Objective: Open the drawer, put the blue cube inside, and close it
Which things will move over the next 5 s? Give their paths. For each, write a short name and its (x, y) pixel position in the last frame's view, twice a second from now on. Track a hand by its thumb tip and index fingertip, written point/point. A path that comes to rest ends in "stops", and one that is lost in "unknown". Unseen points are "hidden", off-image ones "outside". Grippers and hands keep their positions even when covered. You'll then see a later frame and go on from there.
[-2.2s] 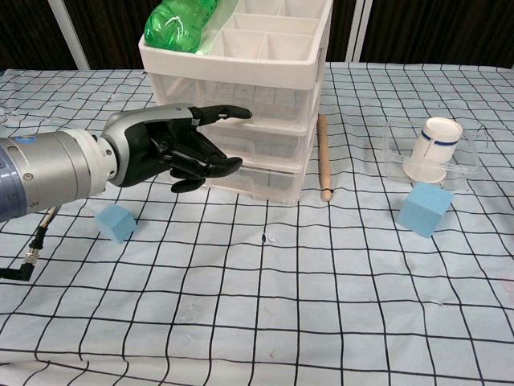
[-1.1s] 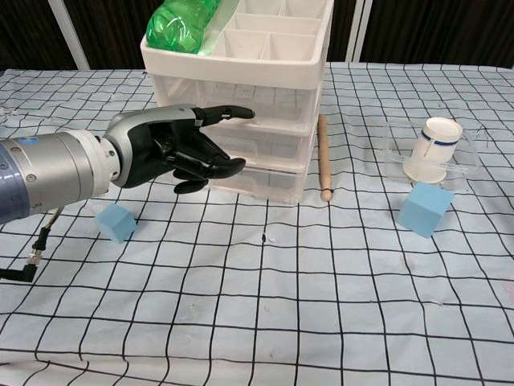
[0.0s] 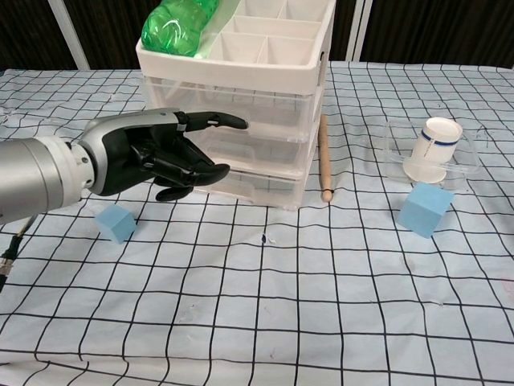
clear plastic drawer: (230, 109) (223, 114) (223, 114) (223, 114) (223, 114) (221, 117) (215, 123) (208, 130) stops
black and silver robot hand: (228, 167)/(247, 126) (210, 181)/(235, 141) (181, 187)/(218, 124) (171, 146)/(218, 71) (160, 134)/(198, 76) (157, 133)/(186, 99) (147, 138)/(175, 115) (131, 141)/(163, 105) (97, 131)/(137, 44) (14, 164)/(27, 93) (4, 207)/(35, 153)

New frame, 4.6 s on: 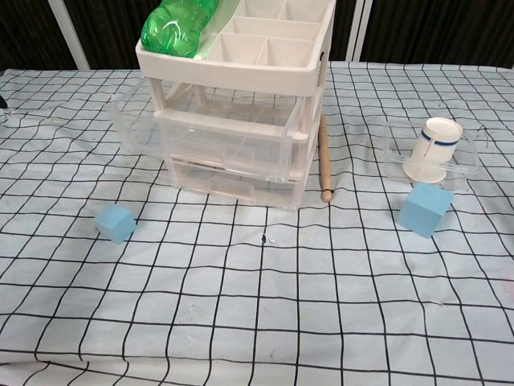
small blue cube: (116, 224) (116, 224) (116, 224) (114, 225) (113, 212) (135, 133) (165, 63) (189, 97) (190, 131) stops
black and silver robot hand: (0, 173)/(6, 107) (6, 216)/(42, 164) (71, 225)/(100, 187) (99, 232)/(118, 208) (102, 218)/(119, 195) (121, 140)/(141, 110) (151, 71)/(171, 34) (182, 88)/(196, 55) (165, 101)/(171, 78) (114, 144)/(101, 135) (143, 208)/(134, 202)

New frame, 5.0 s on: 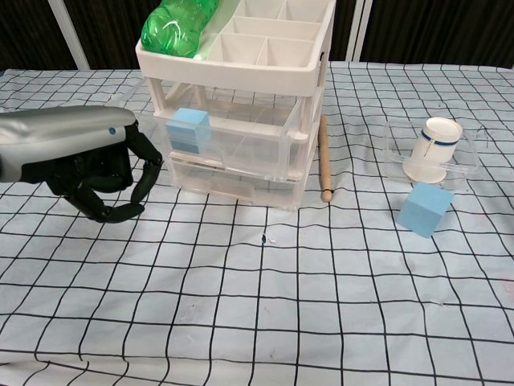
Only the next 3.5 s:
small blue cube: (190, 131) (190, 131) (194, 124) (204, 113) (213, 106) (217, 103) stops
clear plastic drawer: (208, 130) (208, 130) (212, 126) (220, 118) (228, 111) (233, 107) stops
black and silver robot hand: (143, 208)/(134, 202) (178, 222)/(171, 215) (205, 212)/(198, 207) (220, 193)/(214, 188) (230, 179)/(224, 174) (229, 176)/(224, 171) (166, 162)/(159, 157) outside

